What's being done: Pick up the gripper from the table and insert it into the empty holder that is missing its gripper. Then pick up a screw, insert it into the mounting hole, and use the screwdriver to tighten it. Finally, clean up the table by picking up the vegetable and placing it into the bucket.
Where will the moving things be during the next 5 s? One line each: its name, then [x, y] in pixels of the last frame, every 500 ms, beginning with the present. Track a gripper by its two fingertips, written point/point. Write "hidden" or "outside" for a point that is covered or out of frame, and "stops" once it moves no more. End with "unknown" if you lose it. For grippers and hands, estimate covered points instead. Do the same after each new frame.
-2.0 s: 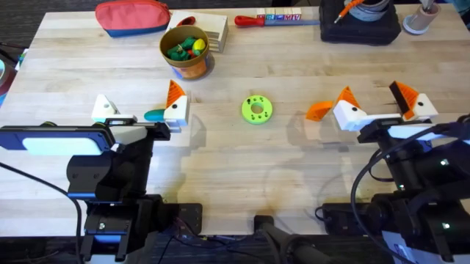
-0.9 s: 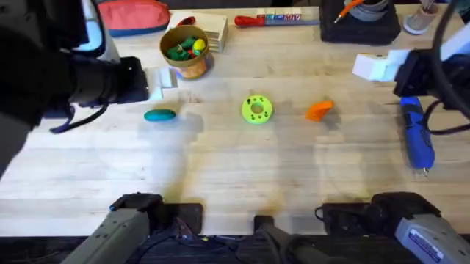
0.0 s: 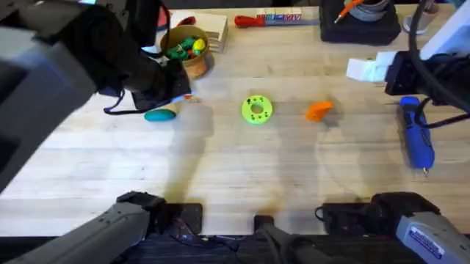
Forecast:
left gripper: [148, 67]/[190, 98] [209, 62]/[260, 79] [176, 54]/[242, 70] [142, 46]/[225, 61] [117, 46]/[210, 60] [131, 76]/[209, 87] [157, 89]/[222, 103] [160, 89]/[224, 106] [175, 92]/[236, 121] [192, 100]/[246, 141] [206, 107]/[253, 157]
right gripper: [353, 74]/[391, 70] [375, 45]/[436, 40] [368, 81]/[417, 73] [361, 118]/[397, 106] [355, 147]/[382, 132] [355, 147]/[382, 132] [355, 147]/[382, 132] [354, 135]/[385, 122] [347, 91]/[392, 85] [331, 107]/[363, 91] [318, 119]/[339, 96]

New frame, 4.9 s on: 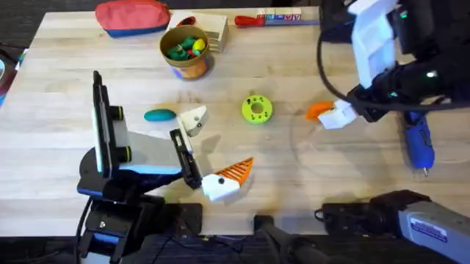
orange gripper finger: [319, 111] [319, 111] [318, 111] [317, 112] [315, 108] [306, 87] [278, 91] [234, 119] [223, 122] [220, 120] [214, 118]
right gripper: [319, 120]/[339, 95] [316, 119]/[336, 98] [315, 117]/[333, 101] [318, 114]/[326, 106] [317, 107]/[323, 101] [307, 86]/[311, 79] [278, 89]/[281, 88] [236, 115]/[240, 121] [228, 116]/[233, 122] [225, 113]/[229, 119] [218, 111]/[222, 117]

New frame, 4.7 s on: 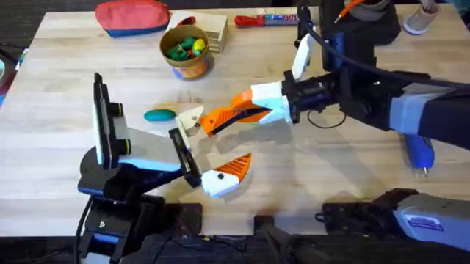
orange gripper finger: [219, 120] [210, 118] [204, 116] stops
left gripper: [203, 106]/[251, 153] [200, 104]/[249, 147] [197, 103]/[247, 143] [195, 102]/[246, 139] [205, 105]/[246, 138] [222, 109]/[247, 139] stops
right gripper: [223, 112]/[228, 118] [215, 110]/[219, 116] [207, 108]/[211, 114] [203, 107]/[208, 113] [202, 106]/[212, 114] [205, 97]/[225, 110] [226, 90]/[247, 95] [243, 96]/[261, 94] [247, 102]/[259, 98] [246, 104]/[254, 99] [247, 103]/[251, 100]

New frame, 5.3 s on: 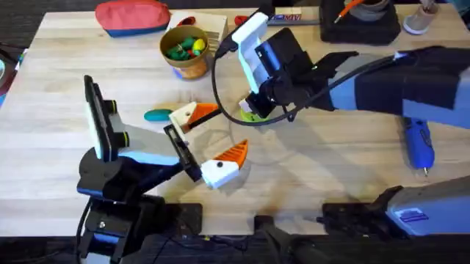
right gripper: [246, 101]/[250, 98] [241, 87]/[244, 85] [230, 69]/[233, 66] [210, 86]/[213, 84] [191, 103]/[194, 101] [186, 110]/[190, 107] [185, 114]/[189, 111] stops

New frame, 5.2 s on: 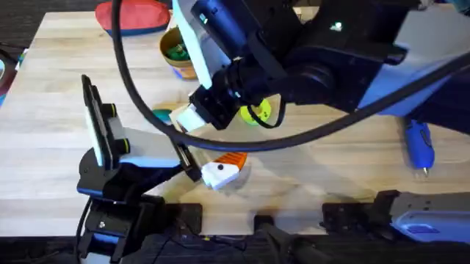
orange gripper finger: hidden hidden [203, 116] [203, 116] [206, 118] [211, 124] [215, 131] stops
small black screw: hidden hidden [190, 109] [190, 109] [191, 112] [195, 119] [199, 127] stops
left gripper: [224, 110]/[249, 143] [224, 110]/[249, 143] [224, 109]/[249, 142] [224, 109]/[249, 142] [226, 112]/[246, 139] [231, 118]/[241, 133] [235, 124]/[236, 126] stops
right gripper: [187, 114]/[191, 111] [179, 119]/[195, 104] [201, 92]/[228, 77] [276, 78]/[316, 54] [315, 103]/[356, 83] [304, 131]/[336, 108] [283, 158]/[305, 128] [283, 155]/[306, 126] [316, 117]/[355, 105] [390, 99]/[435, 111] [390, 116]/[433, 120]

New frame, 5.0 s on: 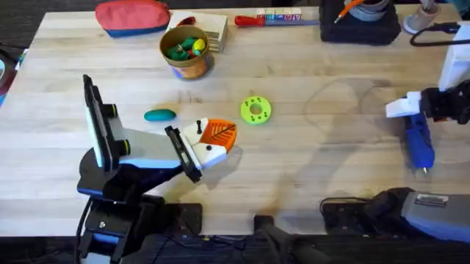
blue electric screwdriver: [417, 134] [417, 134] [418, 123] [417, 102] [402, 45] [342, 24] [286, 36] [230, 48] [184, 57] [181, 56] [177, 55]
right gripper: [390, 116]/[433, 120] [391, 122]/[429, 123] [404, 110]/[430, 115] [414, 86]/[432, 95] [403, 23]/[420, 32] [342, 3]/[360, 1] [277, 15]/[295, 5] [212, 28]/[231, 9] [159, 38]/[179, 11] [155, 37]/[175, 10] [151, 36]/[171, 8]

